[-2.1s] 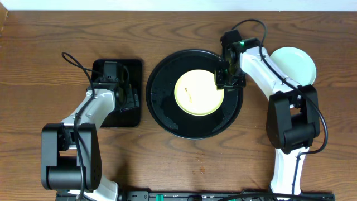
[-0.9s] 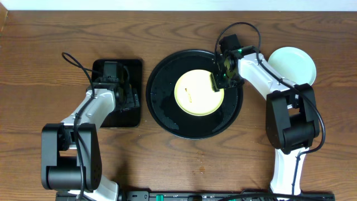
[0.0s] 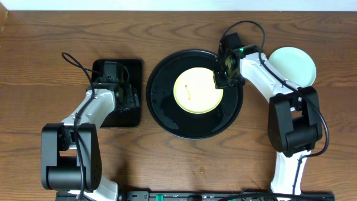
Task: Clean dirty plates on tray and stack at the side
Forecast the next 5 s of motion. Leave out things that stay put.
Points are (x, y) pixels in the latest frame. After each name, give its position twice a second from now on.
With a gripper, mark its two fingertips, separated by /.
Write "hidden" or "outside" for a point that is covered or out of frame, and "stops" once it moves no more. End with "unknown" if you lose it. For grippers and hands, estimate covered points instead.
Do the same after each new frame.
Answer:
green and yellow sponge: (123, 95) (123, 95) (123, 95) (122, 96) (122, 97) (121, 98) (121, 98) (121, 97) (118, 87) (111, 71) (108, 66)
robot's left gripper: (112, 104)/(134, 101) (112, 104)/(134, 101) (112, 104)/(134, 101) (111, 100)/(135, 96) (107, 100)/(130, 97) (103, 99)/(125, 97) (110, 99)/(130, 96) (113, 98)/(128, 96) (120, 91)/(121, 91) (110, 67)/(111, 67) (107, 67)/(109, 67)

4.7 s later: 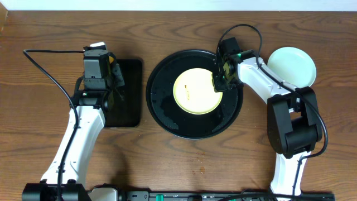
green and yellow sponge: (108, 66) (108, 66) (113, 74) (121, 88) (125, 93) (125, 93) (125, 91) (121, 86) (108, 66) (105, 67) (107, 69)
robot's left gripper: (108, 67)/(109, 67) (107, 67)/(109, 67) (111, 72)/(112, 72) (116, 90)/(129, 87) (116, 99)/(131, 96) (122, 97)/(125, 96) (118, 92)/(130, 89) (123, 85)/(124, 85) (107, 68)/(109, 68) (105, 69)/(107, 69) (107, 73)/(108, 73)

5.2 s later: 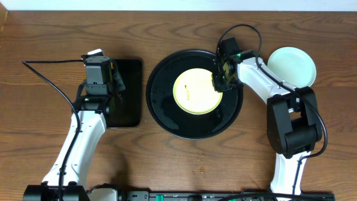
green and yellow sponge: (108, 70) (110, 67) (130, 67) (172, 75) (192, 87) (193, 90) (194, 91) (193, 90) (192, 90) (192, 87) (192, 85)
robot's left gripper: (107, 73)/(109, 73) (107, 72)/(109, 71) (124, 70)/(126, 70) (183, 80)/(185, 81) (194, 94)/(195, 94) (194, 95)/(195, 96) (192, 97)/(193, 98) (191, 96)/(192, 96) (191, 95)/(192, 95) (190, 92)/(191, 92) (189, 92)/(190, 92)

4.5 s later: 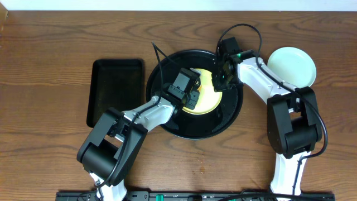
yellow plate: (197, 91) (197, 91) (197, 91) (197, 91) (197, 91) (197, 91) (198, 90) (198, 83) (202, 73) (200, 68) (199, 66)
green and yellow sponge: (192, 87) (192, 85) (192, 83) (190, 72) (189, 61) (155, 74) (121, 90) (121, 92) stops
robot's left gripper: (190, 92)/(191, 92) (189, 92)/(190, 92) (188, 85)/(189, 86) (185, 79)/(186, 79) (189, 63)/(190, 63) (147, 62)/(148, 62) (122, 90)/(123, 90) (107, 91)/(127, 88) stops
robot's right gripper: (219, 87)/(219, 87) (219, 87)/(219, 87) (219, 87)/(219, 87) (219, 87)/(219, 87) (219, 87)/(219, 87) (217, 88)/(222, 88) (213, 89)/(226, 87) (219, 85)/(219, 85) (224, 63)/(224, 63) (212, 61)/(212, 61) (213, 60)/(213, 60)

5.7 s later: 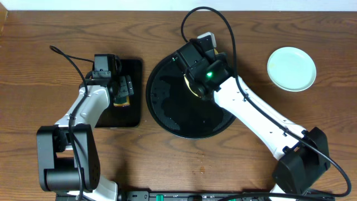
yellow plate: (202, 71) (203, 75) (248, 63) (290, 52) (289, 68) stops
robot's right gripper: (220, 61)/(220, 61) (227, 66)/(227, 66) (258, 57)/(258, 57) (319, 60)/(319, 60) (313, 66)/(323, 74) (273, 66)/(287, 70) (207, 81)/(229, 71) (194, 88)/(214, 76) (207, 80)/(230, 65) (309, 75)/outside (289, 107)/(334, 108)

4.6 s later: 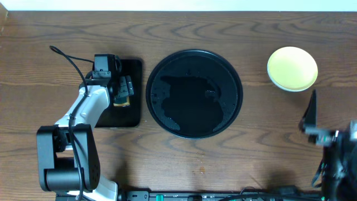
robot's left gripper: (105, 89)/(127, 86) (105, 89)/(127, 86) (105, 89)/(127, 86) (105, 89)/(127, 86) (105, 89)/(127, 86) (105, 89)/(127, 86) (89, 71)/(115, 67) (71, 92)/(103, 85) (68, 100)/(101, 97) (90, 110)/(116, 106) (99, 114)/(125, 113)
robot's right gripper: (314, 88)/outside (281, 107)/(323, 106) (267, 111)/(301, 109) (265, 115)/(297, 114) stops

